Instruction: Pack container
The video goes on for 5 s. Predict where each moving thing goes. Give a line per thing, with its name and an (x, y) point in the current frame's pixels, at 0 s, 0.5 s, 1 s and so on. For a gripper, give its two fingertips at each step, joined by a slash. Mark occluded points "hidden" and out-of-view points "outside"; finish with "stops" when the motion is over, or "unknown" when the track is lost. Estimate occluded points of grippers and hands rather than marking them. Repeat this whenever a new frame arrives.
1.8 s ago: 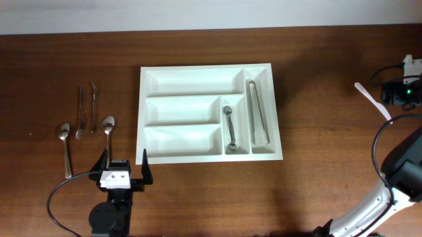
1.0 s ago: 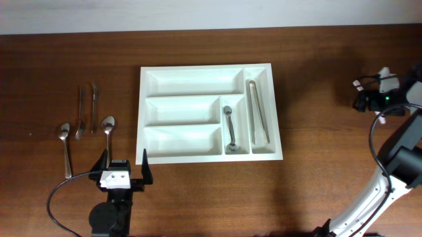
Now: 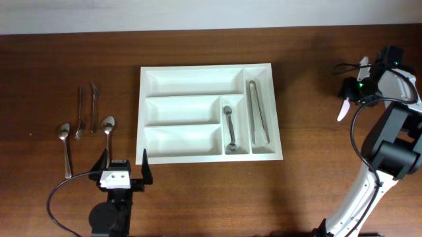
white plastic knife: (352, 90) (356, 91) (359, 86) (335, 76) (289, 71) (254, 69) (235, 74) (220, 78) (216, 90) (212, 86) (211, 86)
robot's right gripper: (339, 95)/(355, 100) (347, 99)/(352, 101) (353, 92)/(355, 92) (350, 81)/(352, 81) (296, 62)/(297, 62) (239, 71)/(240, 71) (225, 77)/(226, 77) (220, 79)/(221, 76) (217, 79)/(219, 70) (224, 81)/(238, 67) (294, 68)/(321, 69)

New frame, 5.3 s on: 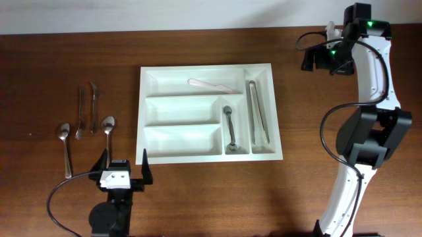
large metal spoon: (108, 142) (108, 142) (108, 142) (108, 142) (108, 142) (108, 142) (108, 142) (108, 142) (109, 142) (104, 124) (128, 82)
robot's left gripper: (107, 150)/(143, 149) (107, 150)/(143, 149) (106, 149)/(142, 148) (71, 153)/(109, 140) (56, 112)/(95, 97) (80, 128)/(109, 125) (83, 138)/(109, 135) (96, 136)/(119, 134) (110, 137)/(111, 137) (104, 120)/(104, 120) (134, 79)/(134, 79)

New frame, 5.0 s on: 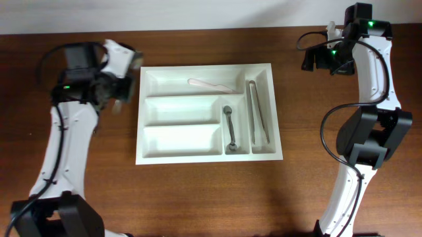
large metal spoon: (128, 82) (159, 111) (178, 129) (179, 129) (178, 121) (178, 112) (184, 115) stops
robot's left gripper: (134, 79)/(134, 79) (179, 111)/(179, 111) (184, 133)/(184, 133) (184, 133)/(184, 133) (181, 112)/(181, 112) (181, 110)/(181, 110) (181, 109)/(181, 110) (118, 59)/(144, 73) (64, 92)/(93, 92) (78, 109)/(102, 108) (89, 117)/(107, 116)

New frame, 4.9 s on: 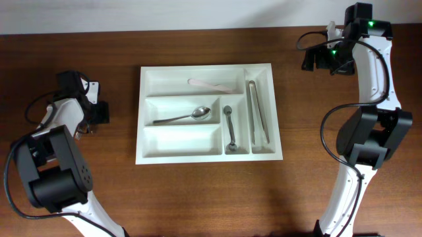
metal fork: (94, 107) (96, 107) (104, 99) (163, 108) (190, 137) (188, 142) (186, 147) stops
metal fork: (80, 115) (80, 115) (80, 115) hidden (80, 115) (80, 115) (80, 115) (80, 115) (80, 115) (84, 105) (90, 89)
robot's left gripper: (89, 117)/(107, 116) (99, 116)/(99, 116) (93, 100)/(93, 100) (155, 119)/(155, 119) (180, 146)/(180, 146) (174, 142)/(175, 147) (153, 97)/(164, 110) (56, 97)/(80, 97) (69, 114)/(88, 112) (84, 120)/(84, 120) (82, 104)/(82, 104)

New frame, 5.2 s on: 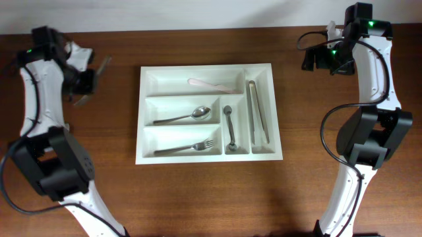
metal fork: (92, 82) (175, 106) (182, 128) (186, 145) (186, 152) stops
large metal spoon: (65, 147) (65, 147) (65, 147) (65, 147) hidden (65, 147) (65, 147) (65, 147) (65, 147) (61, 136) (66, 122)
robot's left gripper: (95, 89)/(95, 89) (169, 112)/(169, 112) (186, 143)/(186, 143) (176, 143)/(181, 154) (146, 92)/(159, 100) (60, 108)/(78, 104) (58, 150)/(80, 141) (61, 156)/(80, 147) (64, 148)/(71, 146) (67, 147)/(68, 147) (59, 106)/(60, 106)

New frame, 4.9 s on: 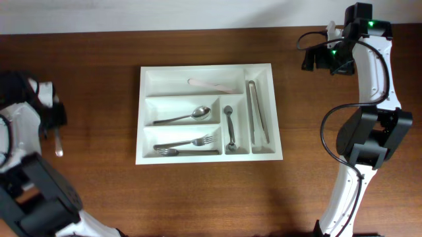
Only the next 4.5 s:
large metal spoon: (56, 124) (107, 117) (158, 111) (180, 112) (182, 117) stops
robot's left gripper: (56, 120)/(57, 120) (131, 82)/(132, 83) (169, 103)/(169, 104) (182, 113)/(182, 120) (160, 52)/(173, 76) (70, 44)/(105, 51) stops
robot's right gripper: (303, 67)/(330, 70) (303, 67)/(330, 70) (303, 67)/(330, 70) (303, 67)/(330, 70) (303, 67)/(330, 70) (303, 67)/(330, 70) (303, 67)/(330, 70) (304, 66)/(331, 68) (350, 16)/(400, 11) (331, 120)/(381, 114)

